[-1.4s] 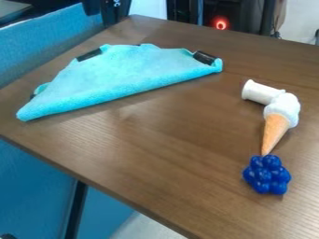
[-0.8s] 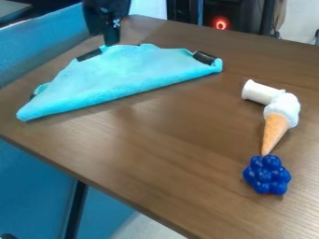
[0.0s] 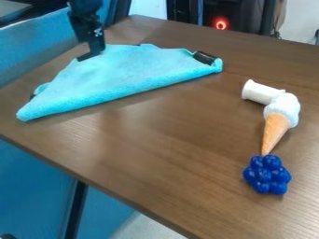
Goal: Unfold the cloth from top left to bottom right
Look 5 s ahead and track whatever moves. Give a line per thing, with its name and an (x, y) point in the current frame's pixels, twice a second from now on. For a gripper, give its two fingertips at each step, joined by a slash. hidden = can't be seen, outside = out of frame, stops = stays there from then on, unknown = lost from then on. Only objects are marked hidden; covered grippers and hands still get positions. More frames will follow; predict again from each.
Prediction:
turquoise cloth with black tape: (116, 77) (116, 77) (116, 77) (116, 77) (116, 77) (116, 77) (117, 76) (118, 74) (120, 71) (122, 77) (124, 79)
black robot gripper: (98, 52)/(83, 42) (97, 41)/(81, 32) (94, 49)/(78, 37) (96, 59)/(81, 47) (96, 58)/(84, 48) (94, 57)/(88, 53) (96, 52)/(93, 50) (101, 46)/(98, 44) (109, 38)/(106, 36) (116, 52)/(112, 50) (113, 66)/(109, 64)

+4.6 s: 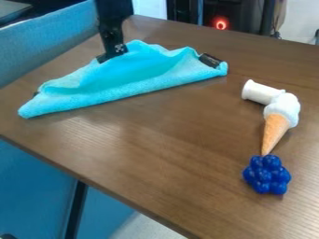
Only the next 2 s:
turquoise cloth with black tape: (123, 78) (125, 79) (128, 81) (129, 88) (129, 95)
black robot gripper: (117, 55)/(113, 53) (113, 70)/(109, 68) (113, 88)/(110, 85) (115, 102)/(111, 99) (119, 116)/(115, 112)

